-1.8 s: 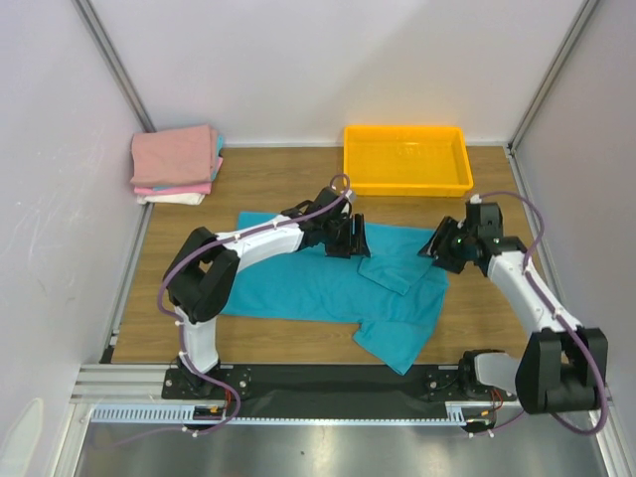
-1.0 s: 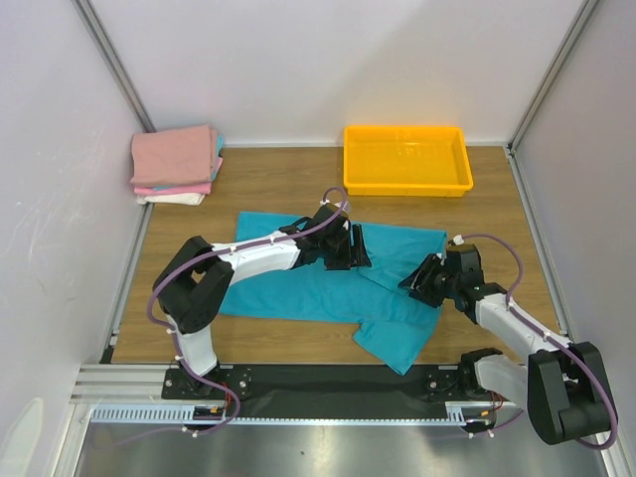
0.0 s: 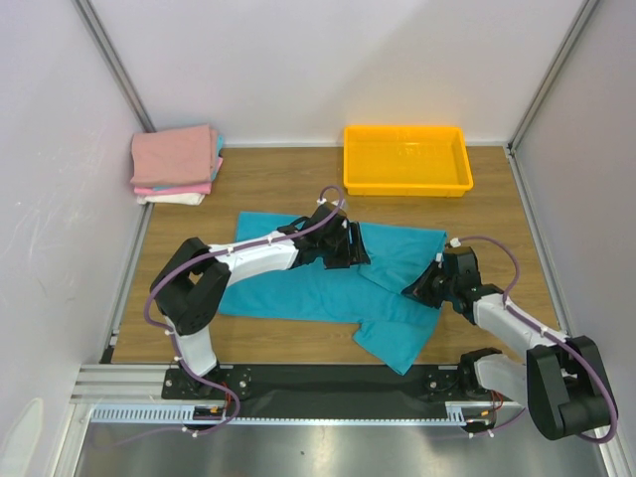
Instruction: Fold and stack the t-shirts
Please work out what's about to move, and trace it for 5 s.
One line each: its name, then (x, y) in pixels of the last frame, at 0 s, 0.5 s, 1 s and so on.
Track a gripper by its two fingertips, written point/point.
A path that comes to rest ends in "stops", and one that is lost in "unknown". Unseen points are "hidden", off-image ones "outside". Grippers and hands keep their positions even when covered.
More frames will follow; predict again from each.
teal t-shirt: (343, 277) (343, 277) (343, 277) (342, 279) (342, 279) (342, 279) (344, 277) (345, 271) (346, 266) stops
robot's left gripper: (349, 265)/(369, 261) (355, 270)/(371, 267) (365, 270)/(367, 270) (362, 272)/(362, 272) (346, 265)/(368, 263) (272, 211)/(295, 203) (259, 229)/(276, 222) (257, 224)/(272, 215) (242, 224)/(262, 216) (230, 239)/(245, 232) (232, 240)/(235, 238)
robot's right gripper: (403, 292)/(403, 292) (400, 291)/(400, 291) (400, 290)/(400, 290) (402, 294)/(402, 294) (404, 269)/(420, 280) (415, 236)/(430, 246) (417, 232)/(426, 239) (418, 212)/(427, 218) (407, 196)/(417, 202) (411, 226)/(422, 232) (414, 226)/(425, 232)

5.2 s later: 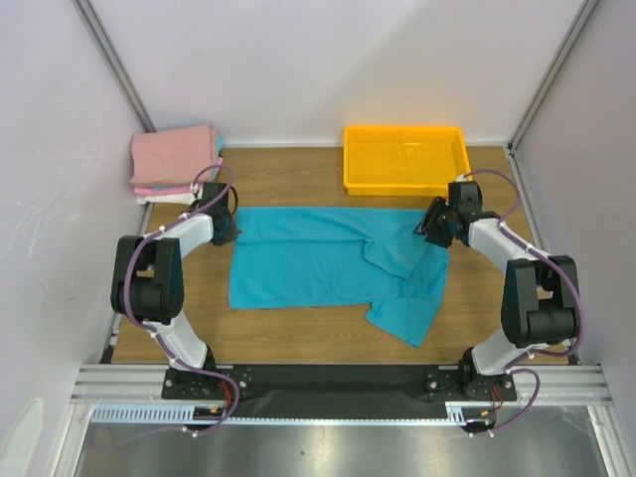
teal t-shirt: (346, 263) (346, 263) (346, 263) (346, 263) (346, 263) (345, 262) (343, 260) (337, 252) (333, 246) (330, 241) (329, 237)
robot's left gripper: (230, 239)/(230, 239) (216, 250)/(233, 241) (219, 294)/(237, 279) (225, 310)/(240, 296) (231, 308)/(235, 305) (231, 305)/(231, 305) (228, 303)/(228, 303) (221, 286)/(221, 286) (219, 267)/(219, 267) (223, 239)/(223, 239) (226, 228)/(226, 228)
robot's right gripper: (415, 231)/(426, 238) (425, 246)/(446, 260) (424, 293)/(446, 313) (415, 316)/(435, 335) (408, 329)/(427, 346) (411, 341)/(417, 347) (410, 330)/(410, 330) (409, 287)/(409, 287) (417, 246)/(417, 246) (415, 237)/(415, 237) (412, 222)/(412, 222)

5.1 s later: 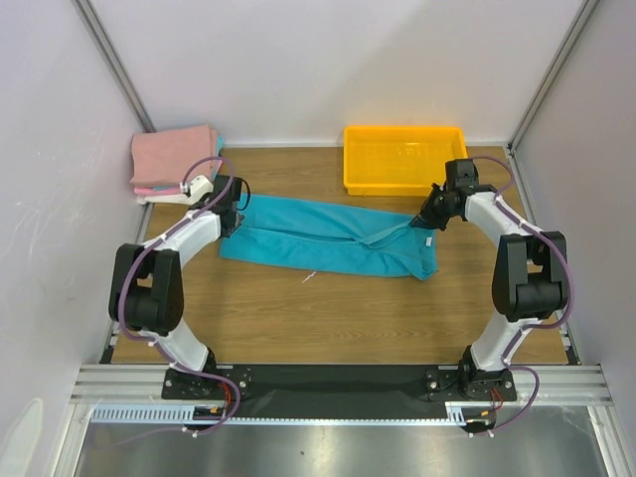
robot's left gripper: (227, 226)/(227, 226) (229, 225)/(229, 225) (229, 224)/(231, 223) (224, 202)/(243, 191) (305, 199)/(334, 194) (276, 231)/(307, 221) (247, 240)/(276, 225) (251, 224)/(280, 211) (303, 228)/(334, 227) (340, 244)/(366, 253) (351, 252)/(374, 261)
robot's right gripper: (413, 224)/(413, 224) (415, 219)/(415, 219) (414, 220)/(414, 220) (404, 196)/(419, 206) (390, 215)/(408, 231) (370, 220)/(386, 238) (357, 185)/(371, 204) (371, 198)/(391, 213) (420, 242)/(437, 250) (416, 250)/(425, 254) (417, 253)/(419, 254)

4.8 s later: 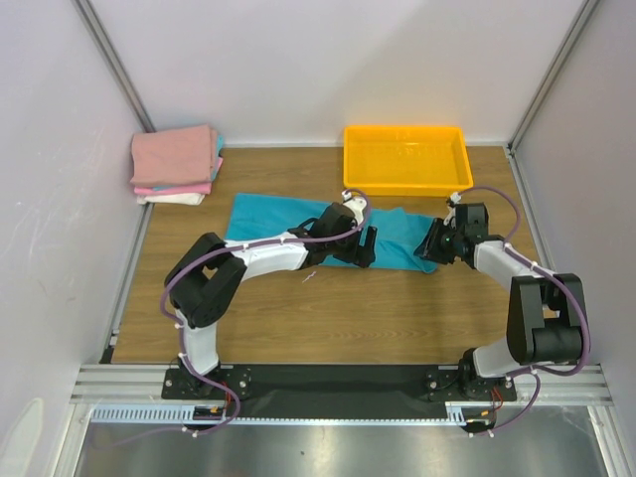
robot's right gripper: (416, 252)/(421, 255) (420, 245)/(421, 245) (417, 247)/(423, 250) (418, 252)/(420, 253) (425, 241)/(425, 241) (424, 239)/(434, 242) (427, 252)/(444, 256) (427, 271)/(439, 285) (436, 263)/(440, 273) (436, 265)/(437, 268) (441, 265)/(441, 265)

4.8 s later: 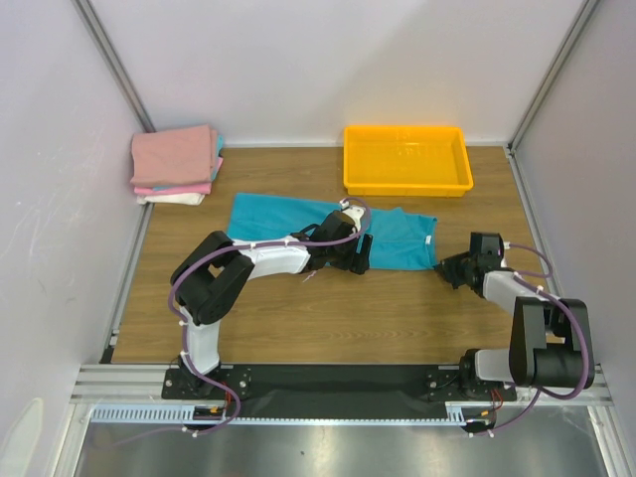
robot's left gripper: (345, 259)/(368, 267) (344, 258)/(367, 266) (334, 251)/(362, 261) (268, 207)/(298, 201) (252, 224)/(280, 215) (253, 218)/(277, 208) (238, 201)/(264, 190) (237, 217)/(260, 203) (235, 212)/(258, 199) (251, 201)/(278, 196) (258, 226)/(282, 214)
robot's right gripper: (437, 266)/(437, 266) (444, 264)/(444, 264) (446, 232)/(455, 246) (393, 226)/(410, 242) (390, 232)/(406, 249) (391, 231)/(406, 247) (391, 231)/(406, 247) (392, 231)/(406, 246) (392, 231)/(407, 246) stops

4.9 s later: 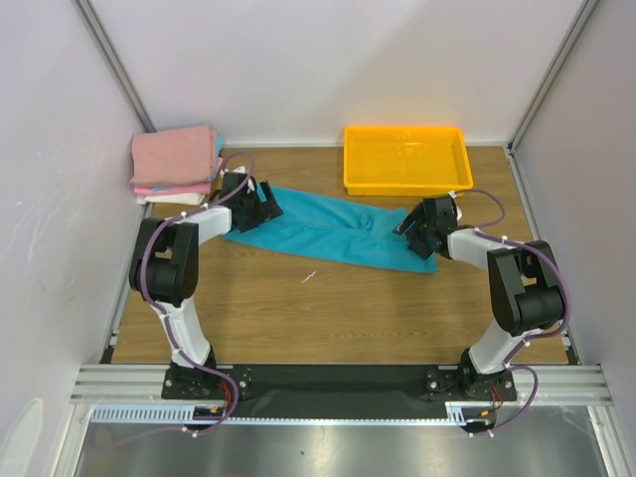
teal t-shirt: (328, 228) (338, 243) (313, 262) (289, 281) (281, 277) (296, 258) stops
robot's left gripper: (258, 225)/(282, 213) (267, 258)/(293, 245) (270, 320)/(297, 301) (270, 344)/(295, 322) (277, 341)/(303, 320) (300, 313)/(330, 299) (287, 275)/(320, 267) (299, 209)/(331, 210) (285, 217)/(315, 218) (295, 225)/(323, 223) (298, 227)/(325, 216)
robot's right gripper: (396, 231)/(411, 246) (402, 229)/(418, 243) (377, 212)/(394, 222) (314, 206)/(332, 212) (285, 190)/(303, 195) (300, 172)/(319, 179) (288, 136)/(308, 140) (391, 100)/(420, 107) (426, 176)/(457, 189) (424, 183)/(454, 198) (422, 185)/(452, 199)

